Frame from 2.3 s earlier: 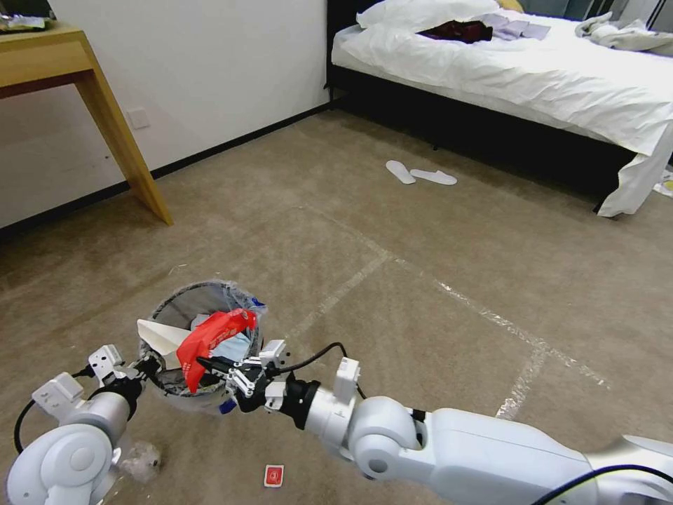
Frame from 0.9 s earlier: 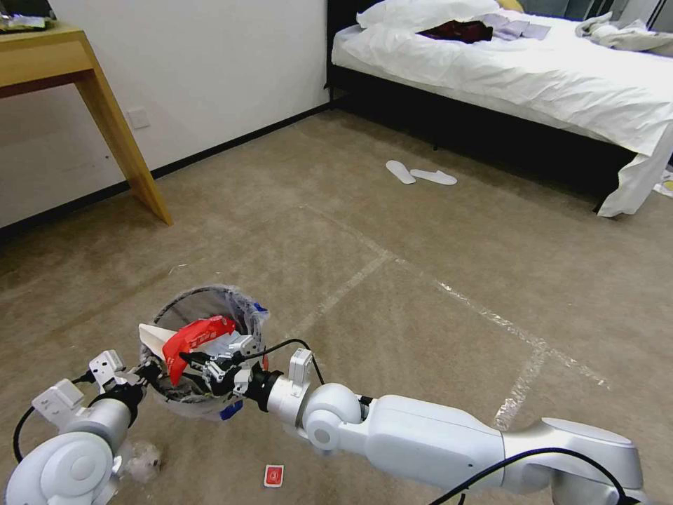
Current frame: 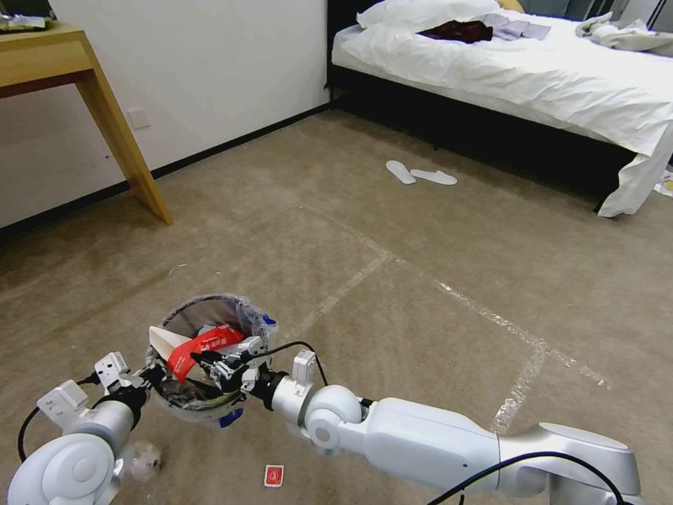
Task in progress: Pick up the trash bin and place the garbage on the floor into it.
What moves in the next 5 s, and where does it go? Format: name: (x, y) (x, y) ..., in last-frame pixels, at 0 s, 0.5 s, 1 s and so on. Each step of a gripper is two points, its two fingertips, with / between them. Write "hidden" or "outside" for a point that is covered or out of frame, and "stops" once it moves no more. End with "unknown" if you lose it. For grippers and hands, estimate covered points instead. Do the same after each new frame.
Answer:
red plastic wrapper: (203, 347) (207, 343) (215, 339) (218, 336) (220, 334) (220, 334) (218, 337) (216, 340) (214, 344) (217, 342) (223, 336)
robot's right gripper: (199, 352)/(196, 354) (214, 346)/(191, 359) (221, 342)/(183, 365) (210, 341)/(170, 367) (208, 338)/(168, 366) (216, 322)/(179, 348) (216, 316)/(181, 341) (200, 333)/(164, 359) (209, 338)/(174, 364) (226, 348)/(194, 370) (223, 351)/(189, 373)

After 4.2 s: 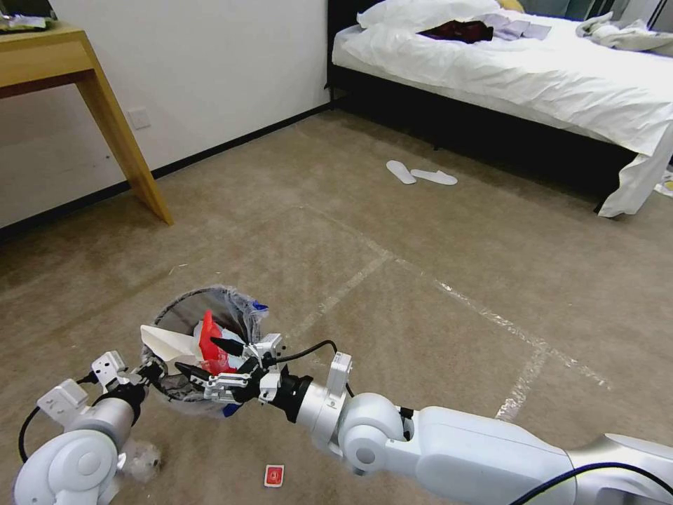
lined trash bin: (204, 350) (203, 350) (201, 349) (198, 347) (194, 344) (190, 341) (189, 341) (189, 342) stops
red plastic wrapper: (213, 345) (220, 339) (226, 334) (224, 332) (221, 332) (217, 332) (217, 332) (217, 334) stops
robot's left gripper: (162, 353)/(163, 352) (163, 350)/(164, 350) (161, 351)/(161, 351) (156, 349)/(156, 348) (149, 345)/(150, 345) (141, 344)/(141, 343) (139, 342)/(140, 342) (141, 344)/(141, 343) stops
robot's right gripper: (216, 340)/(182, 365) (229, 355)/(197, 377) (227, 322)/(193, 344) (352, 173)/(317, 181) (534, 204)/(482, 203) (550, 260)/(494, 255) (553, 264)/(495, 259) (545, 266)/(489, 261) (543, 266)/(487, 261) (538, 266)/(483, 262) (531, 267)/(477, 262)

